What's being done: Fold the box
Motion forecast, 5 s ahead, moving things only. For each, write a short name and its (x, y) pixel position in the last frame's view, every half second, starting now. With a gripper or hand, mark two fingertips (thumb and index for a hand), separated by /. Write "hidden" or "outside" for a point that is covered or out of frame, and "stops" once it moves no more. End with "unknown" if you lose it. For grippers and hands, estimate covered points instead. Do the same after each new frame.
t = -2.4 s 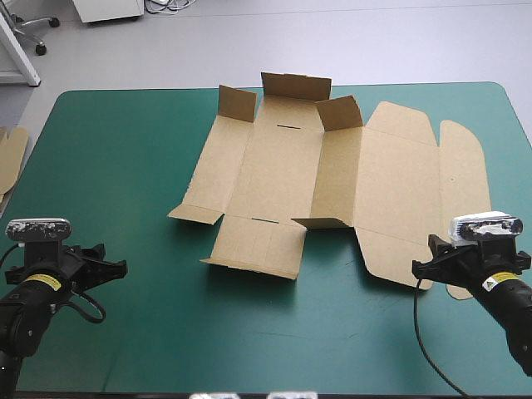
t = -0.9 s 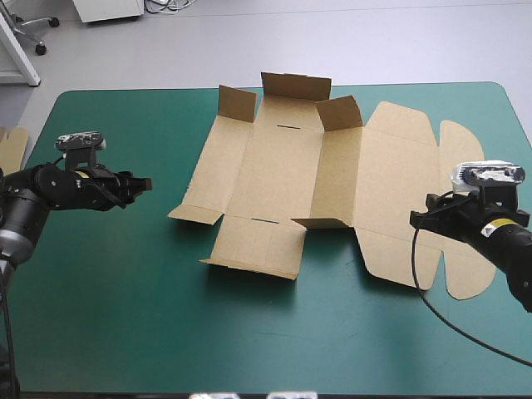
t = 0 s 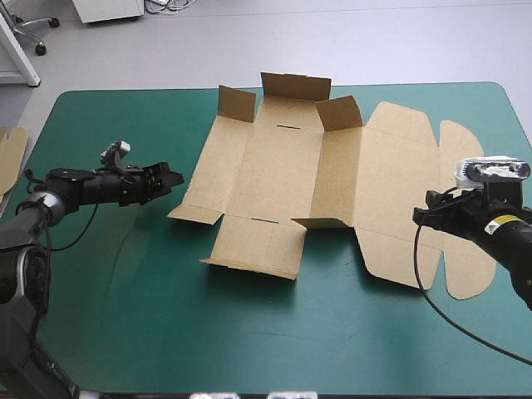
brown cardboard box: (336, 185) (336, 185) (338, 185) (331, 195) (321, 209) (306, 225) (263, 255) (263, 259) (265, 263) stops
left gripper: (183, 178)/(170, 191) (203, 171)/(190, 181) (218, 157)/(214, 163) (220, 150)/(218, 154) (219, 144)/(216, 148) (221, 138)/(219, 141) (238, 131)/(246, 129) (244, 142)/(250, 137) (250, 153)/(252, 146) (255, 161)/(255, 153) (256, 168)/(256, 159)
right gripper: (428, 194)/(471, 193) (428, 194)/(471, 193) (428, 194)/(471, 193) (428, 194)/(471, 193) (428, 194)/(471, 193) (428, 194)/(470, 193) (426, 194)/(469, 193) (441, 194)/(474, 191) (457, 194)/(479, 189) (464, 186)/(478, 179) (449, 169)/(458, 161)

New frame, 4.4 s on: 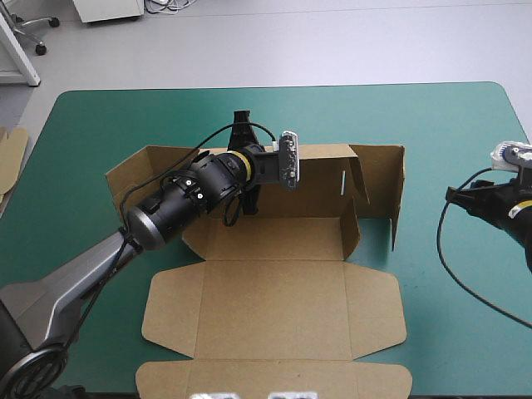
brown cardboard box: (266, 266) (266, 266) (266, 266) (274, 264) (281, 261) (281, 261) (281, 261) (280, 261) stops
left gripper: (254, 160)/(254, 152) (256, 166)/(256, 158) (258, 171)/(258, 162) (262, 167)/(262, 158) (266, 163)/(267, 154) stops
right gripper: (467, 190)/(482, 183) (452, 172)/(462, 165) (437, 157)/(442, 148) (422, 148)/(426, 141) (408, 140)/(410, 133) (391, 144)/(393, 138) (385, 160)/(386, 155) (377, 175)/(377, 170) (367, 189)/(368, 183) (359, 198)/(360, 192) (357, 203)/(357, 198)

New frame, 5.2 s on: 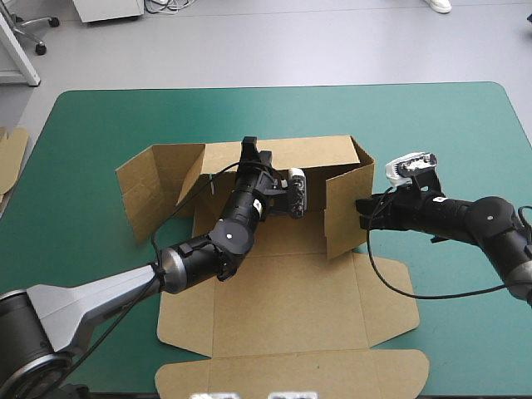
right gripper: (356, 207)/(357, 201) (376, 178)/(377, 171) (396, 148)/(397, 142) (416, 119)/(417, 112) (383, 143)/(384, 137) (374, 159)/(375, 154) (369, 173)/(370, 168) (365, 188)/(365, 182) (360, 198)/(360, 192) (353, 201)/(353, 195) (341, 199)/(341, 193)
dark-clothed passerby's hand: outside outside outside outside outside outside outside outside (428, 46)/(432, 52) (280, 38)/(284, 45) (201, 73)/(206, 80)

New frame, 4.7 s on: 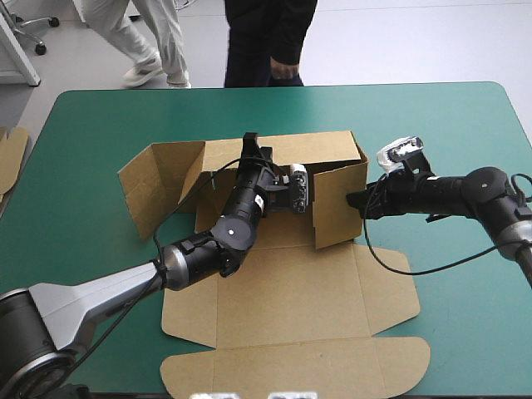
brown cardboard box: (278, 258) (279, 255) (283, 251) (285, 250) (289, 252) (297, 256) (296, 252) (293, 247) (293, 247) (314, 247) (326, 247)
left gripper: (266, 157)/(267, 148) (266, 157)/(267, 148) (268, 155)/(269, 146) (272, 155)/(273, 145) (273, 154)/(274, 145) (299, 165)/(300, 148) (298, 139)/(294, 122) (196, 91)/(164, 62) (76, 92)/(27, 81) (84, 145)/(42, 139) (101, 177)/(64, 172)
right gripper: (347, 202)/(347, 195) (337, 197)/(336, 190) (339, 195)/(338, 188) (338, 183)/(338, 177) (342, 186)/(344, 179) (346, 183)/(350, 178) (351, 180)/(356, 175) (354, 179)/(360, 174) (356, 179)/(361, 174) (372, 160)/(379, 156) (381, 152)/(388, 148)
dark-clothed passerby's hand: (272, 71)/(276, 78) (142, 75)/(148, 80) (96, 70)/(103, 77) (61, 77)/(69, 81) (10, 142)/(14, 146) outside outside outside outside outside outside
light-clothed passerby's hand: outside outside outside outside outside (64, 23)/(74, 34) (38, 66)/(48, 74) outside outside outside outside

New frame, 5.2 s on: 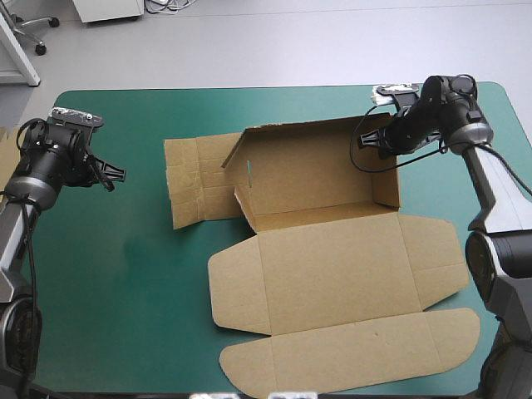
brown cardboard box: (324, 248) (319, 235) (318, 227) (318, 227) (318, 227) (318, 226) (329, 225) (316, 204) (307, 198) (301, 199) (298, 200)
left gripper: (101, 179)/(65, 175) (101, 180)/(65, 175) (101, 180)/(65, 175) (101, 180)/(65, 175) (102, 180)/(65, 175) (102, 180)/(66, 175) (103, 178)/(68, 175) (98, 196)/(68, 198) (123, 187)/(101, 188) (159, 165)/(147, 164) (200, 144)/(197, 140)
right gripper: (379, 155)/(387, 150) (366, 156)/(382, 152) (370, 159)/(389, 152) (376, 157)/(396, 149) (364, 159)/(387, 152) (357, 159)/(380, 153) (375, 150)/(386, 146) (380, 123)/(388, 120) (372, 115)/(380, 112) (360, 116)/(370, 114) (350, 117)/(360, 115)

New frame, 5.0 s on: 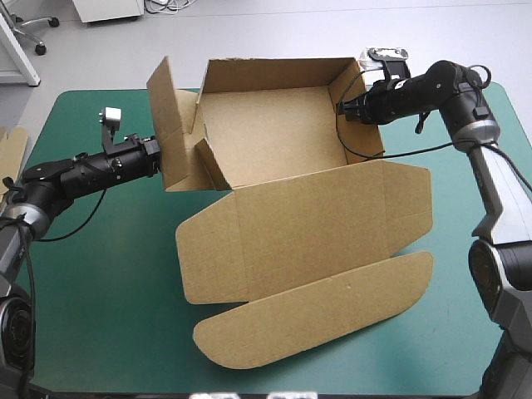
brown cardboard box: (296, 199) (303, 201) (308, 203) (309, 203) (308, 202) (304, 198) (295, 193) (288, 190) (283, 189) (285, 191) (292, 196)
left gripper: (191, 146)/(188, 142) (210, 139)/(208, 134) (221, 133)/(220, 127) (229, 130)/(228, 123) (237, 128)/(236, 121) (201, 124)/(199, 118) (99, 126)/(90, 120) (84, 130)/(75, 124) (145, 135)/(141, 130) (186, 135)/(184, 129) (210, 129)/(210, 123)

